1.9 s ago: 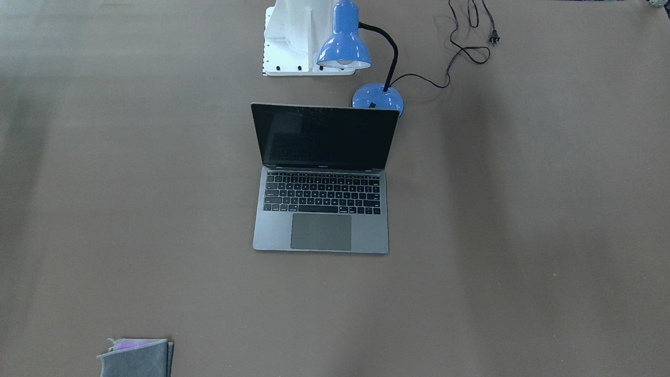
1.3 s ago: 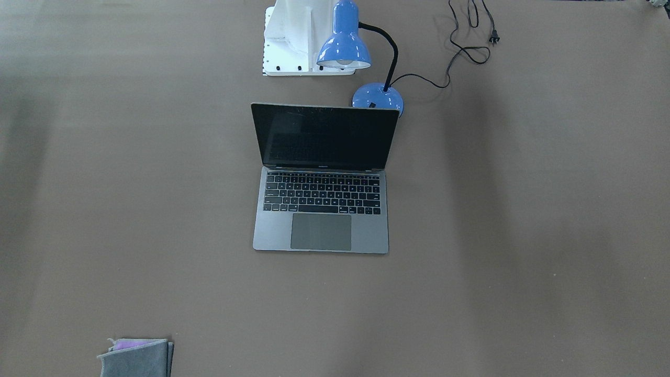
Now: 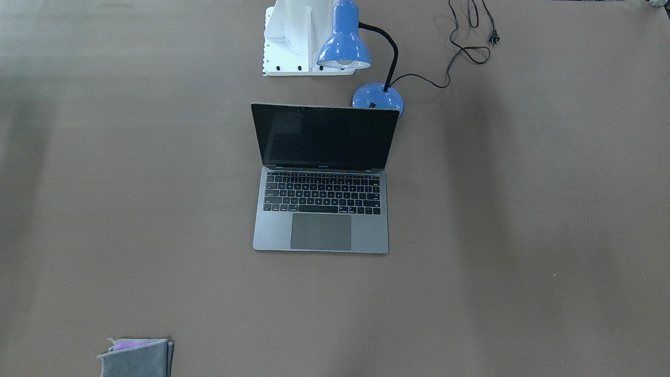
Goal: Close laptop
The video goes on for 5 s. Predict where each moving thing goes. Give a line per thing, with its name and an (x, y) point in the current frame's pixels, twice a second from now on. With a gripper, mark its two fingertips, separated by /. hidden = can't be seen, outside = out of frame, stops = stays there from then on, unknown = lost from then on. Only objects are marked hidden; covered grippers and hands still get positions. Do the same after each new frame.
robot's left gripper: outside outside outside outside (669, 157)/(639, 162) (580, 146)/(551, 151) (504, 126)/(494, 126) (444, 110)/(444, 110) (415, 104)/(415, 104) (396, 102)/(396, 102) (376, 102)/(376, 102)
robot's right gripper: outside outside outside outside (31, 164)/outside (143, 112)/(104, 116) (165, 73)/(152, 75) (190, 61)/(190, 61) (232, 64)/(232, 64) (257, 71)/(257, 71) (269, 90)/(269, 90)

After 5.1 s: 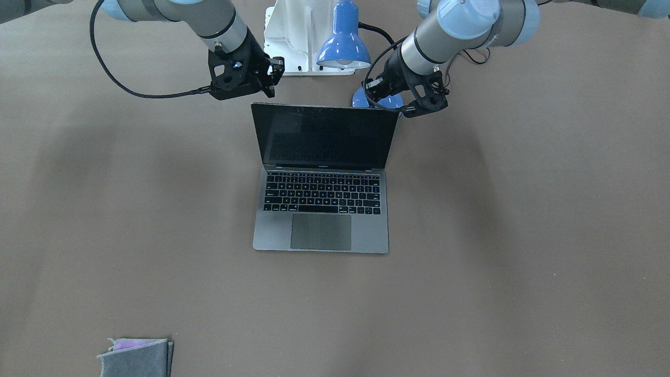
silver laptop: (323, 178) (323, 181) (323, 184) (322, 196) (321, 207) stops
robot's left gripper: (371, 102)/(371, 102) (360, 102)/(360, 102) (361, 108)/(361, 108) (352, 134)/(352, 134) (345, 174)/(345, 174) (346, 198)/(346, 198) (350, 211)/(350, 211) (356, 227)/(356, 227) (358, 229)/(358, 229) (356, 231)/(356, 231) (382, 231)/(366, 236)
robot's right gripper: (271, 94)/(271, 94) (278, 101)/(278, 101) (287, 121)/(287, 121) (285, 139)/(285, 139) (289, 167)/(289, 167) (299, 195)/(299, 195) (306, 218)/(306, 218) (305, 229)/(305, 229) (307, 231)/(307, 231) (305, 233)/(305, 233) (257, 241)/(255, 241)

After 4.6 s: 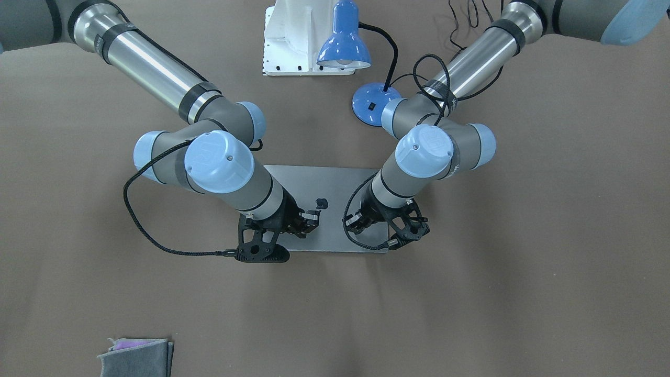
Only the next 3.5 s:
robot's left gripper: (356, 231)/(356, 231) (395, 230)/(377, 237) (532, 208)/(494, 215) (650, 145)/(604, 148) outside/(668, 132) outside outside outside
robot's right gripper: (304, 234)/(304, 234) (241, 243)/(236, 243) (115, 247)/(78, 248) outside outside outside stops

